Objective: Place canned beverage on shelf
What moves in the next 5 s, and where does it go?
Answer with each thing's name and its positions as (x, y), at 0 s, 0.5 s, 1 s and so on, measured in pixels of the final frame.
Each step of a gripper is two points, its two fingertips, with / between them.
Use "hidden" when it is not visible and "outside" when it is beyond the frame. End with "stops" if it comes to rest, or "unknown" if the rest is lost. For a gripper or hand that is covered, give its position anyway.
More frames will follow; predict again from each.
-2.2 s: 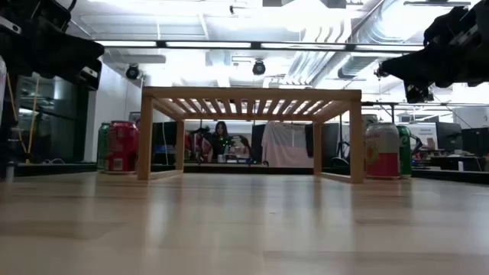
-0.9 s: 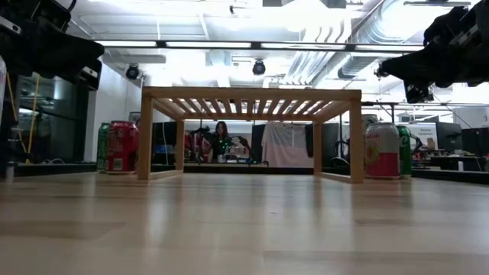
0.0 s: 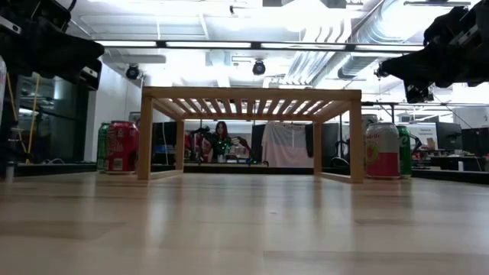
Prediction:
robot's left gripper: (101, 50)/(100, 49) outside outside (161, 39)/(165, 37) (136, 84)/(156, 81) (134, 113)/(158, 112) (130, 114)/(154, 114) (128, 109)/(153, 109) (131, 111)/(156, 111) (133, 121)/(158, 120) (134, 125)/(158, 125)

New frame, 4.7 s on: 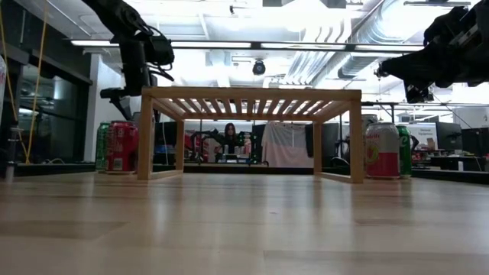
silver Diet Coke can: (141, 142) (142, 142) (151, 109) (175, 61) (180, 63) (185, 68) (188, 71) stops
robot's left gripper: (131, 124)/(156, 124) (135, 125)/(155, 126) (136, 103)/(152, 103) (167, 44)/(180, 39) (171, 51)/(181, 45) (187, 61)/(197, 55) (185, 62)/(196, 56) (186, 62)/(196, 56) (186, 62)/(196, 54) (178, 32)/(191, 24) outside

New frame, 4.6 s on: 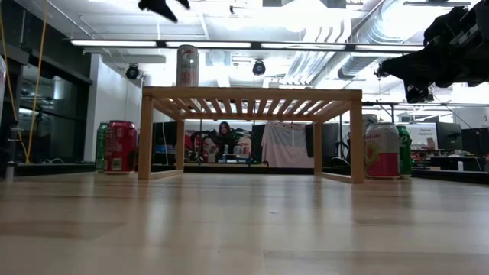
silver Diet Coke can: (367, 144) (367, 144) (367, 144) (367, 144) (367, 144) (367, 144) (367, 144) (368, 144) (368, 144) (358, 103) (299, 13)
robot's left gripper: (177, 19)/(189, 6) outside outside outside outside outside outside outside outside outside outside
robot's right gripper: (381, 68)/(381, 68) (379, 67)/(379, 67) outside (371, 5)/(373, 7) (351, 57)/(363, 61) (353, 100)/(377, 103) (352, 120)/(376, 121) (353, 127)/(377, 127) (354, 132)/(376, 132) (348, 86)/(365, 88) outside/(311, 2)

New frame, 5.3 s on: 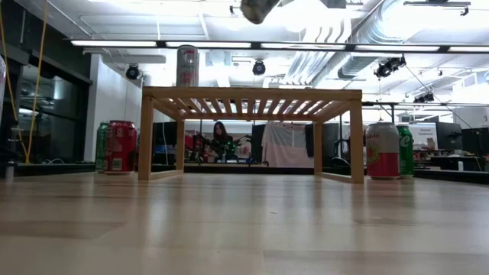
silver Diet Coke can: (264, 2) (245, 5) (241, 4) (227, 2) (220, 6) (209, 5) (199, 2) (202, 1) (208, 0) (212, 0) (219, 0)
robot's left gripper: outside outside (241, 16)/outside (243, 12)/outside (239, 12)/outside outside outside outside outside outside (217, 4)/outside

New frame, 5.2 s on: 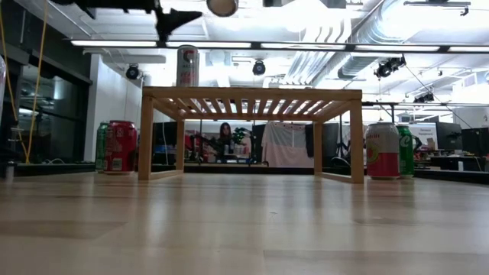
silver Diet Coke can: (223, 1) (193, 22) (185, 36) (182, 47) (179, 59) (179, 61) (181, 63) stops
robot's left gripper: (202, 13)/outside outside stops
robot's right gripper: outside outside/(199, 0) (179, 34)/(191, 44) (182, 44)/(194, 53) (175, 45)/(187, 56) (175, 46)/(188, 56) (178, 48)/(190, 57) (180, 48)/(193, 59) (178, 47)/(194, 60) (189, 51)/(204, 60) (246, 39)/(254, 47)

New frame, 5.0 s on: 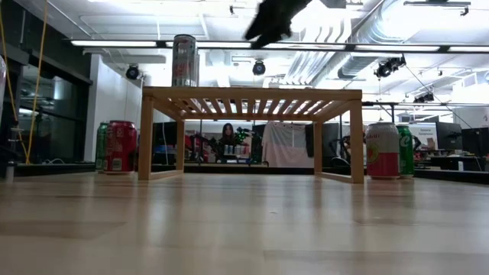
robot's right gripper: (246, 39)/(254, 47) (310, 6)/(315, 30) outside/(314, 2) outside outside outside outside/(317, 10) outside outside outside outside

